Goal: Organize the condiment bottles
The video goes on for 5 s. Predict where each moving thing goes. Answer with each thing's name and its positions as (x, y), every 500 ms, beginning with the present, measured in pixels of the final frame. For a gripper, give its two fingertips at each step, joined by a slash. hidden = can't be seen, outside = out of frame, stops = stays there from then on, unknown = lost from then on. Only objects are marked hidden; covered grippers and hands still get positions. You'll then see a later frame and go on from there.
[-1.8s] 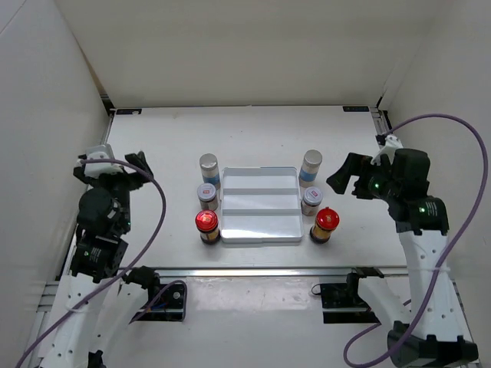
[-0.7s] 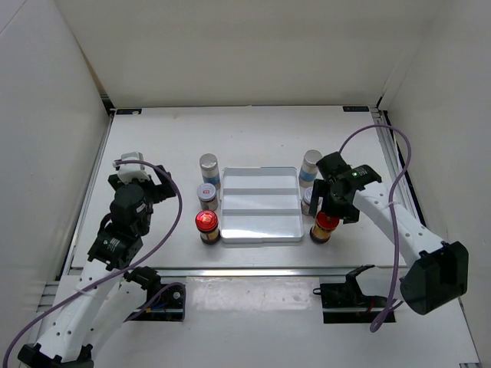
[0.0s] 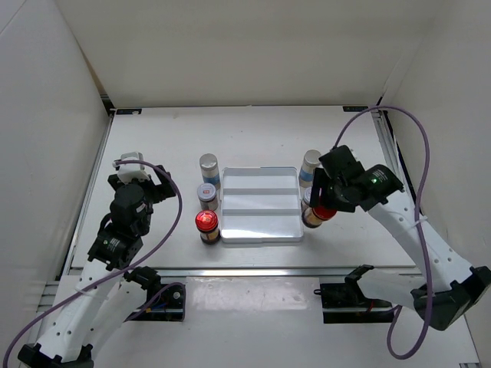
red-lidded sauce jar: (319, 212) (301, 215) (290, 218) stops
red-lidded sauce jar: (208, 227) (208, 227) (208, 227) (208, 227) (207, 226) (217, 212) (232, 208) (237, 218) stops
robot's left gripper: (139, 177)/(168, 172) (143, 177)/(171, 173) (148, 177)/(176, 174) (186, 192)/(210, 193) (195, 223)/(219, 224) (199, 217)/(221, 217) (233, 202)/(256, 207) (228, 213)/(253, 217) (218, 177)/(245, 183) (160, 181)/(188, 184) (162, 179)/(190, 182)
robot's right gripper: (312, 204)/(334, 207) (283, 206)/(305, 206) (278, 207)/(307, 207) (301, 195)/(332, 196) (304, 217)/(334, 215) (304, 218)/(334, 215) (305, 219)/(335, 216) (309, 219)/(339, 217) (309, 207)/(339, 208) (301, 199)/(329, 202) (309, 201)/(319, 202)

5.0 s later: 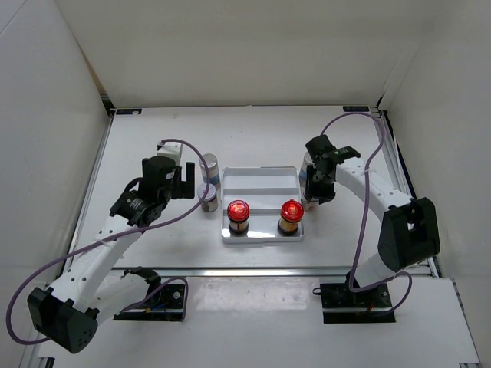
small white-lidded jar: (311, 197) (311, 197) (311, 197) (310, 192) (302, 187) (293, 189) (288, 191) stops
robot's left gripper: (162, 179)/(190, 182) (163, 180)/(190, 182) (163, 180)/(190, 183) (164, 180)/(191, 183) (165, 181)/(193, 184) (166, 181)/(193, 185) (167, 181)/(194, 185) (167, 181)/(194, 185) (167, 181)/(194, 185) (169, 182)/(196, 186) (193, 187)/(217, 189)
robot's right gripper: (309, 201)/(319, 202) (303, 181)/(328, 183) (302, 192)/(326, 194) (308, 191)/(327, 193) (294, 184)/(313, 184) (284, 183)/(302, 183) (277, 190)/(295, 190) (280, 196)/(298, 195) (280, 189)/(298, 188) (281, 187)/(308, 186) (309, 182)/(340, 183)

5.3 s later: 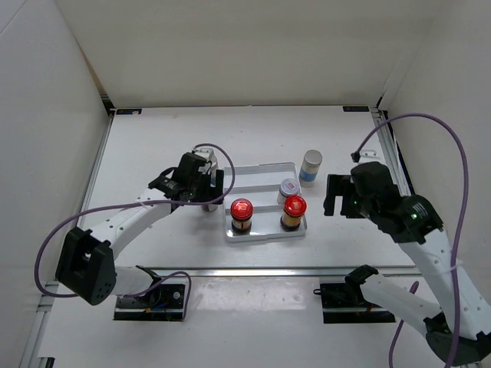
small white-lidded jar: (208, 197) (211, 193) (214, 189) (229, 183) (235, 187) hidden hidden hidden (235, 195) stops
blue-labelled shaker bottle: (310, 168) (310, 168) (310, 168) (310, 168) (310, 168) (310, 168) (310, 168) (310, 168) (310, 168) (306, 163) (297, 150)
robot's left gripper: (198, 195)/(222, 197) (198, 194)/(219, 195) (201, 190)/(220, 191) (221, 175)/(240, 176) (225, 183)/(243, 184) (226, 192)/(245, 194) (222, 191)/(247, 193) (183, 146)/(212, 150) (176, 159)/(203, 165) stops
robot's right gripper: (325, 203)/(357, 203) (328, 210)/(360, 210) (328, 210)/(359, 210) (328, 210)/(359, 210) (328, 210)/(360, 210) (328, 210)/(359, 210) (327, 209)/(358, 210) (309, 187)/(340, 187) (302, 159)/(328, 160) (304, 164)/(321, 164) (294, 144)/(313, 144)

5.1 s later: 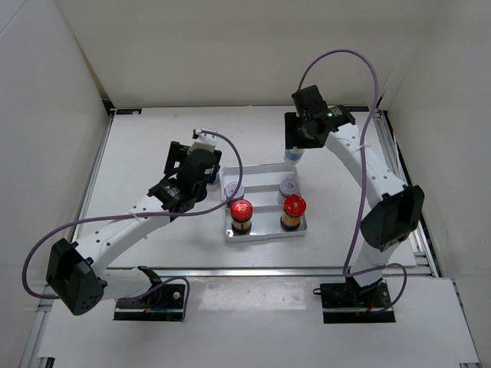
blue-labelled shaker bottle: (295, 148) (287, 160) (284, 162) stops
blue-labelled shaker bottle: (210, 172) (210, 172) (210, 172) (210, 172) (210, 172) (210, 172) (210, 172) (210, 172) (210, 172) (210, 170) (214, 154)
robot's left gripper: (175, 158)/(202, 163) (174, 157)/(201, 163) (173, 157)/(201, 163) (173, 157)/(201, 163) (173, 157)/(201, 163) (175, 153)/(203, 156) (202, 149)/(228, 151) (200, 157)/(225, 157) (199, 160)/(219, 160) (200, 161)/(218, 160) (203, 140)/(222, 140)
robot's right gripper: (290, 146)/(308, 146) (278, 158)/(295, 157) (278, 169)/(295, 168) (279, 171)/(296, 170) (275, 166)/(301, 164) (316, 170)/(348, 169) (329, 208)/(360, 210) (326, 205)/(357, 208) (324, 205)/(355, 208) (321, 207)/(352, 209) (319, 208)/(350, 210)

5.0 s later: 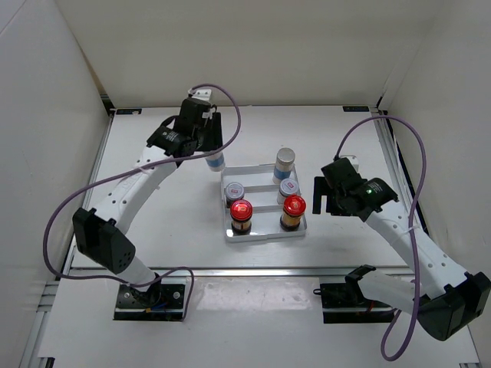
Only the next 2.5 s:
blue-labelled shaker bottle: (213, 153) (228, 162) (232, 167) (235, 170) stops
robot's left gripper: (202, 142)/(220, 142) (218, 147)/(236, 148) (222, 151)/(240, 152) (222, 157)/(245, 158) (193, 144)/(221, 147) (139, 189)/(170, 190)

